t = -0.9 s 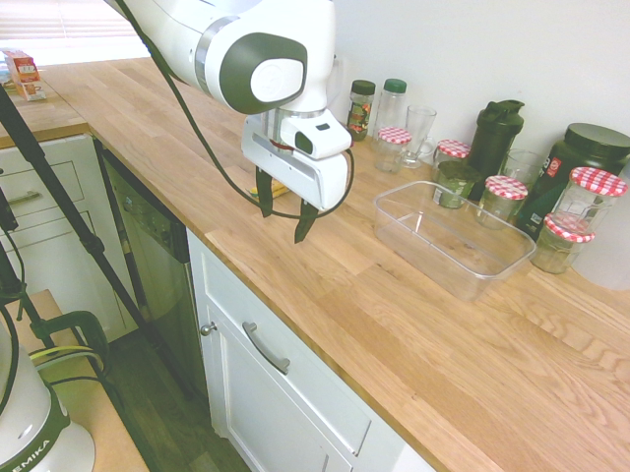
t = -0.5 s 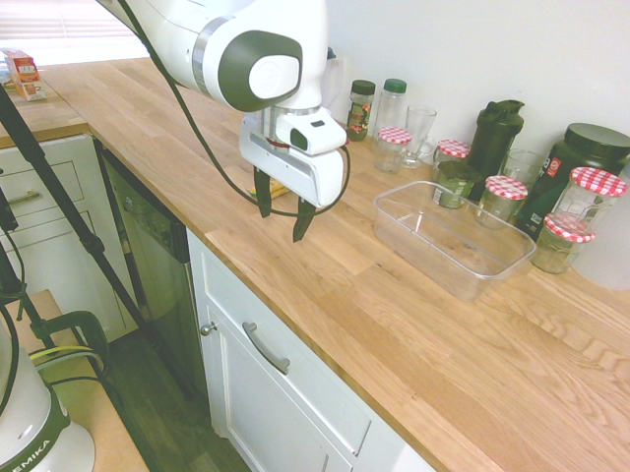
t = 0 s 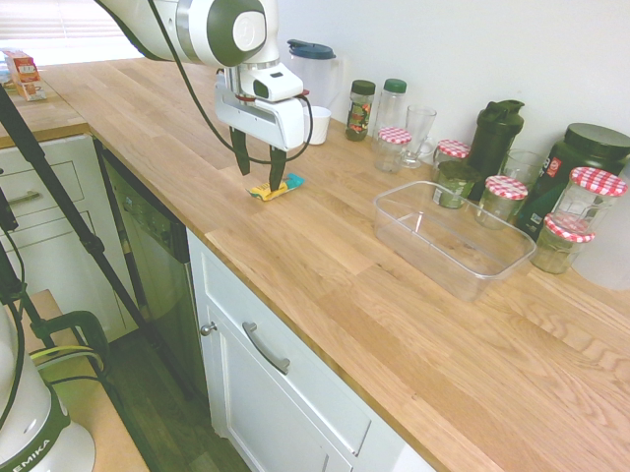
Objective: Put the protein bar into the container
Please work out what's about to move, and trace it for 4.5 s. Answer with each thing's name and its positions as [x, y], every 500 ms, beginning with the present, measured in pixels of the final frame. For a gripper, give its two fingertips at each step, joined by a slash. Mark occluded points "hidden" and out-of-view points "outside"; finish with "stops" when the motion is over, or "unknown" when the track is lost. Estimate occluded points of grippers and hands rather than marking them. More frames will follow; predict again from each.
yellow and teal protein bar: [277, 188] [277, 188] [277, 188] [277, 188] [277, 188] [278, 188] [315, 164] [372, 150] [407, 199] [426, 225]
gripper: [275, 187]/[248, 172] [271, 186]/[244, 174] [279, 193]/[253, 181] [289, 189]/[264, 177] [291, 190]/[268, 175] [293, 190]/[276, 179] [311, 167]/[302, 161] [417, 166]/[404, 156] [440, 225]/[428, 213] [442, 232]/[430, 221]

